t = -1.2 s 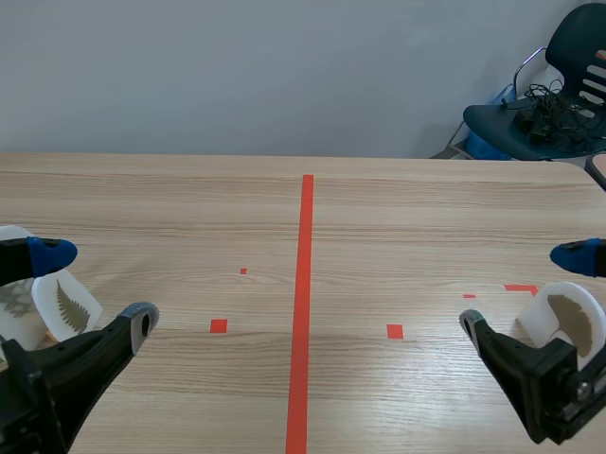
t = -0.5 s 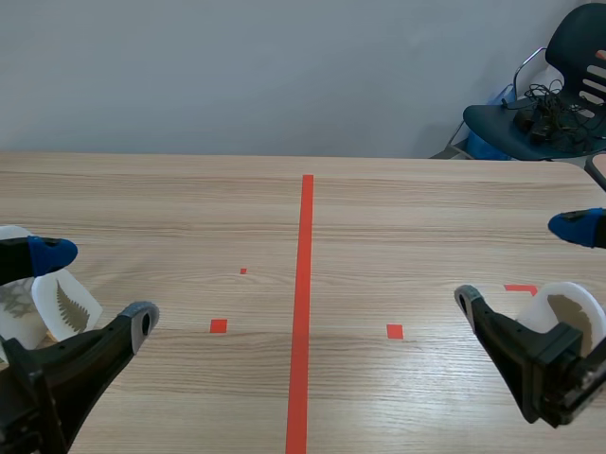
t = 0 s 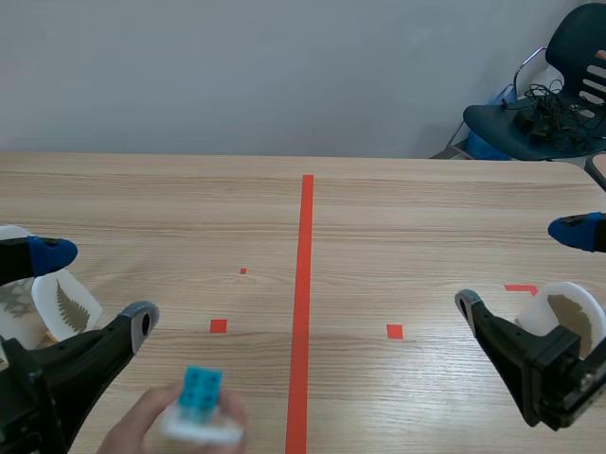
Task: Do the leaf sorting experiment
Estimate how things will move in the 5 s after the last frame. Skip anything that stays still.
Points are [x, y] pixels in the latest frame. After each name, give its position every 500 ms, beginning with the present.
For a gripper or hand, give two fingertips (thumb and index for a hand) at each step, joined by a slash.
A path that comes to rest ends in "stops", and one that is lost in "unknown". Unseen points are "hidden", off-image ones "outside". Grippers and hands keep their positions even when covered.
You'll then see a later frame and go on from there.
white narrow-leaf tile on blue brick: [202, 412] [247, 336] [265, 305] [265, 305] [264, 309] [341, 298] [472, 278] [508, 291] [543, 304] [550, 306] [549, 306]
human hand: [225, 395]/[182, 388] [271, 362]/[211, 365] outside outside outside outside outside outside outside outside outside
robot's left gripper: [74, 256]/[145, 305] [74, 256]/[145, 305] [74, 256]/[145, 304] [74, 256]/[145, 304] [74, 255]/[145, 303] [74, 254]/[145, 303] [74, 251]/[145, 299] [74, 236]/[146, 284] [74, 236]/[146, 284] [74, 236]/[146, 284] [114, 293]/[178, 350]
robot's right gripper: [474, 286]/[564, 226] [474, 266]/[563, 208] [412, 281]/[481, 217] [279, 335]/[339, 283] [246, 331]/[267, 312] [308, 282]/[313, 279] [505, 289]/[512, 288] [546, 310]/[557, 309] [575, 257]/outside [516, 143]/outside [493, 163]/[582, 129]

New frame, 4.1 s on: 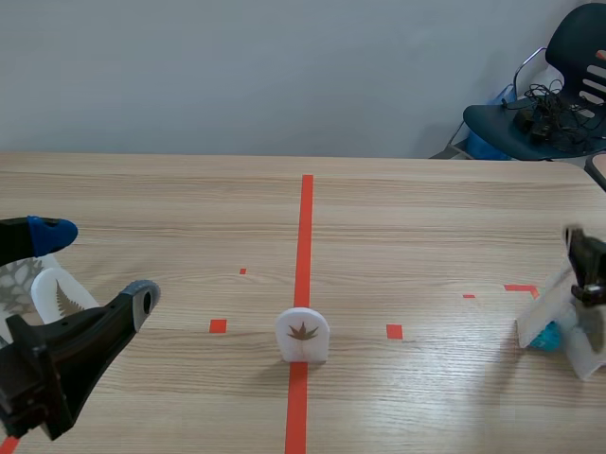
white maple-leaf tile: [303, 336] [303, 336] [303, 336] [303, 336] [306, 341] [283, 328] [218, 302] [154, 316] [90, 330] hidden hidden
white fern-leaf tile: [67, 309] [67, 309] [67, 309] [67, 309] [67, 309] [67, 309] [65, 309] [58, 308] [51, 308] stops
robot's left gripper: [74, 236]/[146, 284] [74, 236]/[146, 284] [135, 316]/[195, 371] [246, 323]/[298, 373] [316, 322]/[339, 343] [320, 330]/[320, 330] [157, 285]/[158, 285] [72, 304]/[73, 303] [55, 297]/[100, 294] [89, 185]/[164, 234] [93, 205]/[167, 257]
robot's right gripper: [581, 219]/outside [500, 155]/[594, 117] [493, 166]/[581, 131] [492, 173]/[579, 138] [491, 175]/[579, 140] [491, 175]/[579, 140] [491, 175]/[579, 140] [491, 175]/[579, 140] [491, 175]/[579, 140] [491, 174]/[579, 140] [510, 166]/[602, 133]

